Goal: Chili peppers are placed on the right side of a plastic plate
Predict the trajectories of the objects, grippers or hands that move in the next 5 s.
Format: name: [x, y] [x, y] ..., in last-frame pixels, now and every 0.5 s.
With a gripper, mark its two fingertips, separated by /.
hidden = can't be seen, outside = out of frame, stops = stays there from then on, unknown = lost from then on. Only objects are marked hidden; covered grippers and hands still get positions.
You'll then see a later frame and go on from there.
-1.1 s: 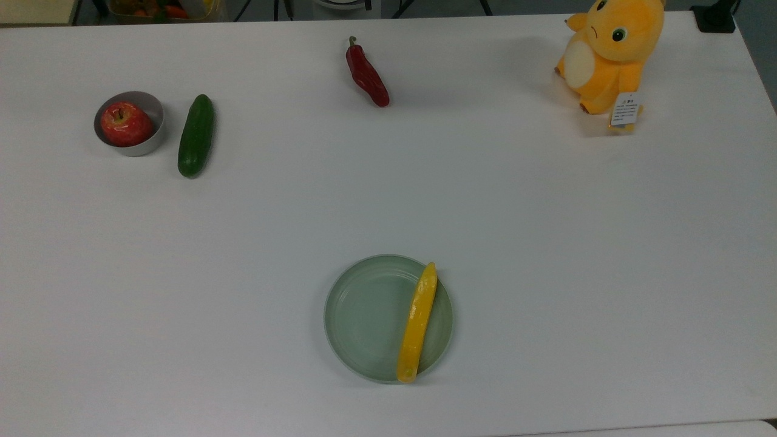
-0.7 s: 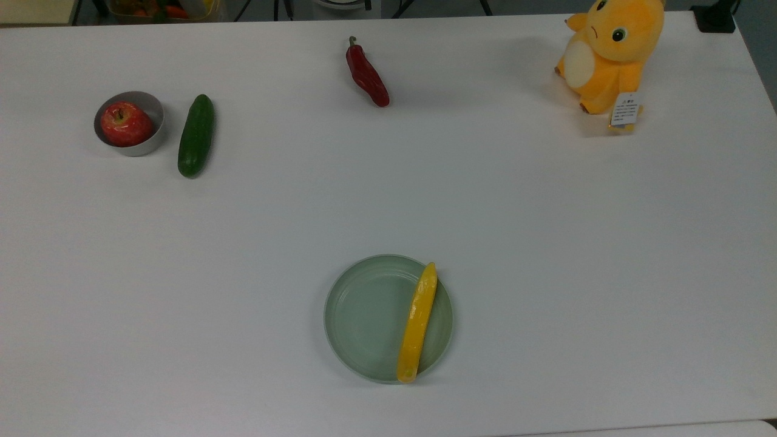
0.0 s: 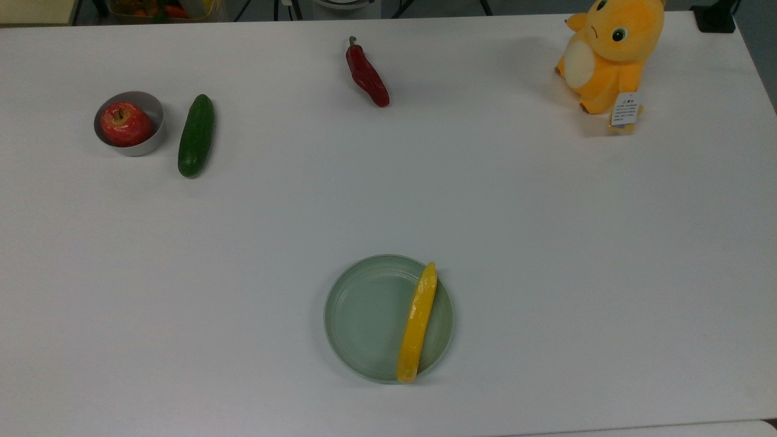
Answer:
red chili pepper: [367, 74] [367, 74] [367, 74] [367, 74] [367, 74] [367, 74] [367, 75] [361, 83] [324, 110] [282, 177] [261, 258]
gripper: [302, 15]/[366, 0] outside [330, 5]/outside [341, 48]/[386, 31] [343, 65]/[385, 48] [343, 74]/[381, 58] [353, 71]/[369, 64] [348, 79]/[365, 72] [309, 101]/[330, 96] [264, 172]/[288, 168] [252, 258]/[276, 257]

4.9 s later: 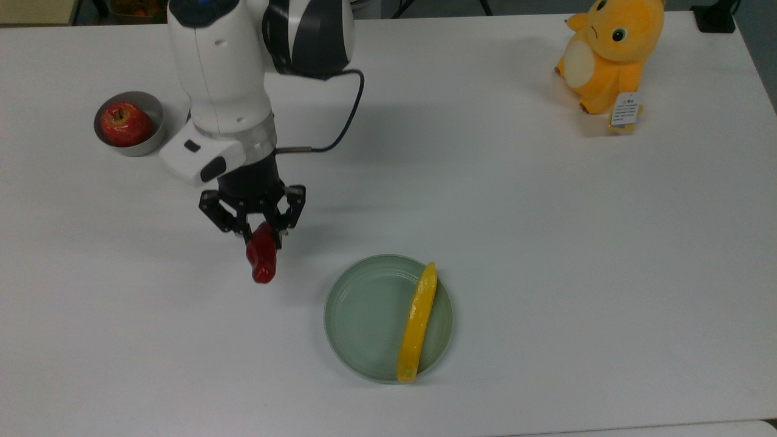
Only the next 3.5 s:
red chili pepper: [261, 248] [262, 290] [277, 315] [283, 314] stops
gripper: [253, 242]/[277, 240] [254, 288]/[278, 288] [257, 298]/[296, 295] [239, 296]/[299, 292] [221, 246]/[287, 244] [200, 99]/[268, 112] outside/[333, 0] outside

